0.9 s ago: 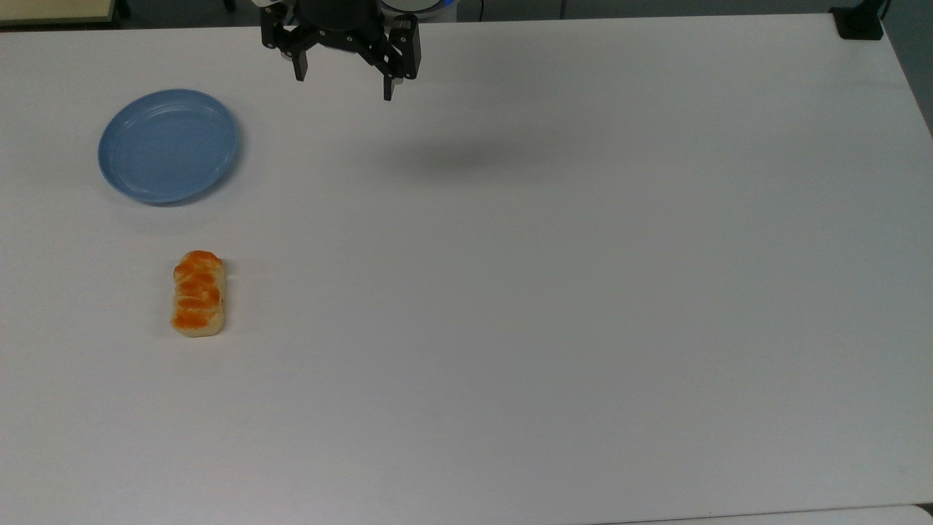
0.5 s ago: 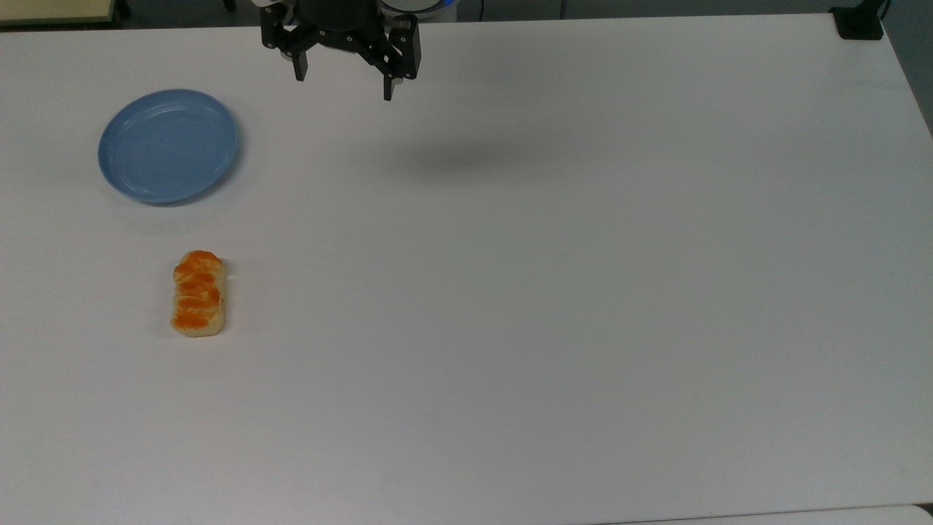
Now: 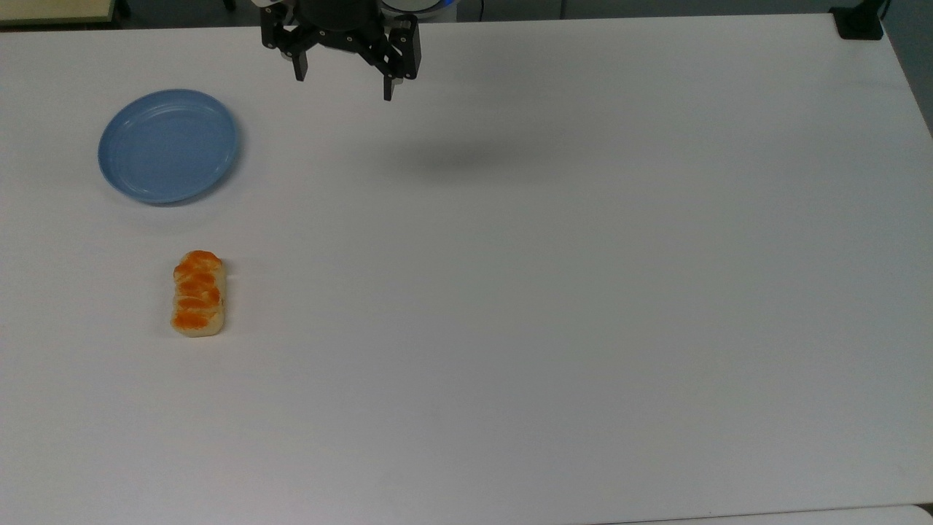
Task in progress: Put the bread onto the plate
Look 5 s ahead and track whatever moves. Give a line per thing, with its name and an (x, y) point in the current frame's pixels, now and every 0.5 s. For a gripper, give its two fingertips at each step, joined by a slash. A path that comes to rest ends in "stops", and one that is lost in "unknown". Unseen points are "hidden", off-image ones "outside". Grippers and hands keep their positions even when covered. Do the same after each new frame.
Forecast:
golden bread loaf: (198, 293) (198, 293) (198, 293) (198, 293) (198, 293) (198, 293) (198, 294) (192, 302) (168, 264) (154, 168) (158, 140)
gripper: (304, 75)/(384, 93) (298, 87)/(377, 105) (243, 138)/(317, 161) (212, 177)/(283, 201) (184, 232)/(252, 252) (167, 265)/(235, 278) (166, 286)/(230, 298) (182, 303)/(208, 308) (156, 266)/(182, 271) (130, 157)/(158, 159) (155, 133)/(185, 133)

